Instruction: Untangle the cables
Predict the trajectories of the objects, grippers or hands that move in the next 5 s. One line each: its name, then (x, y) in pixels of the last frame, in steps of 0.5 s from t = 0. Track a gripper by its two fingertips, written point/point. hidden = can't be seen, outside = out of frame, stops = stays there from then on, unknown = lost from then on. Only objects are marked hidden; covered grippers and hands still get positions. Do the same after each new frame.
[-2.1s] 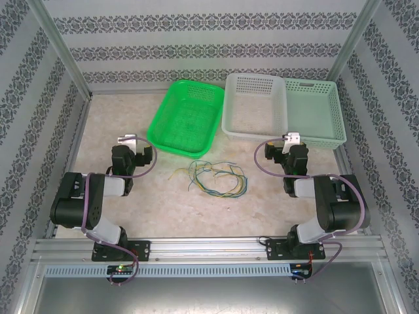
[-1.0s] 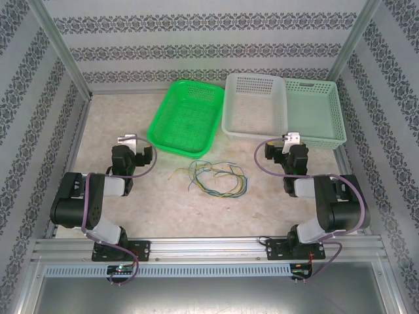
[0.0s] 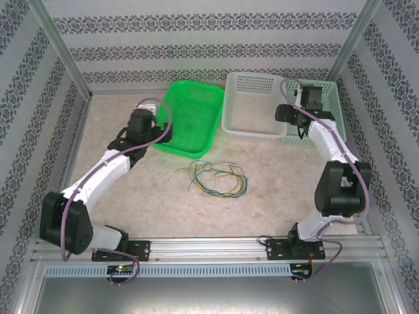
bright green basket: (186, 118) (185, 118) (177, 119) (166, 122) (155, 127) stops
white basket: (254, 105) (252, 105) (243, 105) (230, 108) (218, 112) stops
pale green basket: (312, 112) (310, 112) (303, 114) (291, 114) (278, 112) stops
robot's left gripper: (142, 125)/(166, 126) (190, 135)/(210, 144) (196, 145)/(210, 150) (183, 153)/(192, 155) (165, 145)/(188, 147) (168, 161)/(190, 163) (162, 175)/(182, 170) (160, 182)/(180, 176) (160, 183)/(180, 177) (164, 186)/(183, 181) (182, 182)/(199, 182)
robot's right gripper: (280, 113)/(299, 116) (273, 123)/(288, 126) (261, 129)/(269, 129) (244, 133)/(250, 132) (238, 127)/(256, 126) (237, 154)/(253, 150) (207, 188)/(219, 182) (198, 186)/(209, 180) (198, 188)/(202, 185) (206, 183)/(206, 183) (215, 175)/(224, 173)

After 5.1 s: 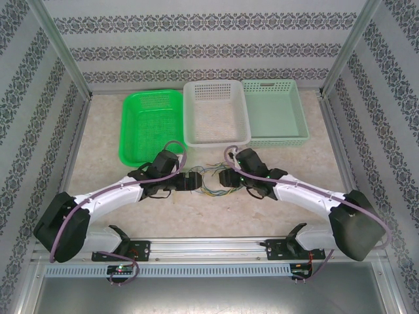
robot's left gripper: (183, 182)/(201, 182) (184, 172)/(195, 172) (198, 188)/(209, 189) (195, 179)/(195, 179) (196, 178)/(197, 178) (197, 184)/(199, 184) (201, 183)/(203, 183) (200, 182)/(202, 183) (197, 185)/(199, 186) (194, 184)/(196, 185) (186, 181)/(190, 183)
robot's right gripper: (221, 176)/(231, 174) (237, 181)/(250, 182) (240, 184)/(253, 186) (250, 183)/(251, 184) (261, 178)/(262, 178) (260, 182)/(269, 186) (231, 171)/(250, 171) (226, 171)/(243, 169) (221, 178)/(238, 174) (230, 173)/(234, 172) (243, 181)/(244, 181)

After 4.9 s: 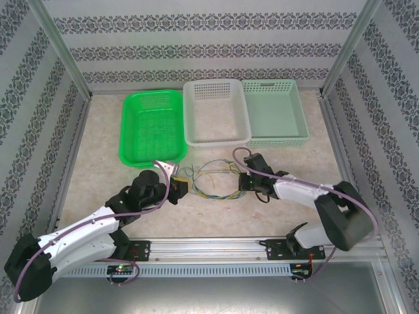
bundle of blue, green and yellow cables: (214, 181) (220, 184) (224, 184) (228, 182) (231, 180) (234, 179) (230, 183) (226, 182) (226, 178) stops
yellow cable: (211, 183) (217, 187) (220, 188) (224, 187) (225, 185) (226, 183) (221, 185) (214, 184) (213, 178) stops
robot's left gripper: (187, 182)/(190, 183) (190, 176)/(201, 182) (206, 181)/(214, 189) (214, 186)/(214, 187) (201, 167)/(201, 167) (198, 161)/(199, 161) (195, 167)/(196, 167) (195, 172)/(196, 172) (203, 162)/(205, 162) (205, 162)/(208, 162) (208, 162)/(211, 162)
robot's right gripper: (242, 181)/(243, 181) (249, 182)/(250, 182) (253, 181)/(254, 181) (256, 176)/(257, 176) (268, 183)/(268, 183) (273, 182)/(273, 182) (272, 182)/(273, 182) (262, 170)/(276, 175) (214, 182)/(228, 176) (200, 187)/(212, 178) (196, 186)/(207, 179)

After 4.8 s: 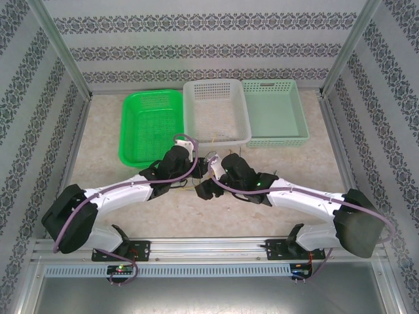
bundle of blue, green and yellow cables: (227, 177) (228, 177) (231, 175) (234, 175) (237, 175) (243, 176) (247, 176) (243, 177) (243, 177) (235, 174) (232, 174)
yellow cable: (213, 175) (217, 175) (219, 173) (220, 173) (221, 173) (221, 170) (218, 168) (213, 167) (213, 167) (201, 159) (198, 155)
robot's left gripper: (206, 162)/(209, 162) (205, 161)/(213, 160) (197, 158)/(212, 158) (201, 171)/(212, 171) (209, 173)/(216, 174) (208, 167)/(208, 167) (195, 163)/(195, 163) (191, 162)/(191, 162) (191, 162)/(191, 162) (178, 155)/(178, 155) (177, 150)/(177, 150)
robot's right gripper: (196, 187)/(208, 178) (202, 181)/(203, 180) (210, 181)/(210, 181) (216, 180)/(217, 180) (217, 180)/(218, 180) (237, 178)/(237, 178) (251, 182)/(255, 183) (245, 182)/(259, 182) (252, 188)/(265, 191) (258, 187)/(260, 188) (248, 183)/(259, 186)

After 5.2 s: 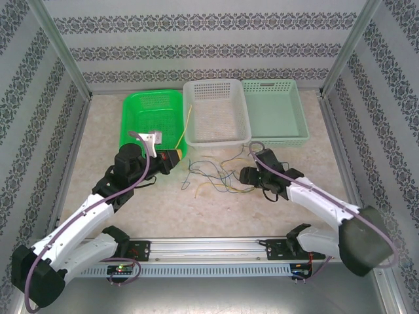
yellow cable: (200, 154) (201, 154) (202, 154) (202, 154) (202, 154) (202, 153) (202, 153) (202, 151) (201, 149) (201, 147) (196, 144)
robot's left gripper: (181, 152)/(181, 152) (186, 150)/(186, 150) (187, 148)/(187, 148) (187, 148)/(187, 148) (188, 146)/(188, 146) (188, 147)/(188, 147) (189, 147)/(189, 147) (190, 145)/(190, 145) (190, 145)/(190, 145) (187, 146)/(187, 146) (183, 149)/(183, 149)
robot's right gripper: (244, 176)/(259, 179) (212, 154)/(227, 152) (196, 159)/(208, 155) (194, 161)/(205, 156) (195, 161)/(196, 160) (203, 151)/(210, 149) (196, 160)/(206, 156) (190, 159)/(199, 155) (189, 152)/(192, 151) (215, 140)/(216, 140) (263, 143)/(264, 143)

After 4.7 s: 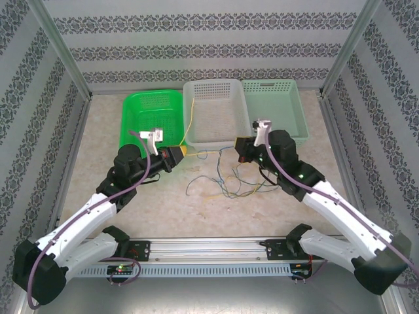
yellow cable: (202, 146) (191, 143) (183, 141) (181, 138) (180, 137) (181, 136) (180, 134) (177, 132) (176, 129) (173, 124) (156, 105)
robot's left gripper: (185, 148)/(185, 148) (181, 148)/(181, 148) (160, 142)/(160, 142) (162, 140)/(162, 140) (164, 136)/(164, 136) (165, 136)/(165, 136) (165, 136)/(165, 136) (162, 131)/(162, 131) (162, 128)/(162, 128) (160, 122)/(160, 122) (130, 100)/(130, 100)
robot's right gripper: (237, 139)/(237, 139) (278, 147)/(279, 148) (300, 152)/(300, 153) (290, 160)/(291, 160) (249, 164)/(267, 165) (223, 171)/(240, 169) (223, 174)/(226, 173) (238, 173)/(243, 173) (220, 175)/(234, 171) (220, 184)/(227, 184) (225, 184)/(226, 184)

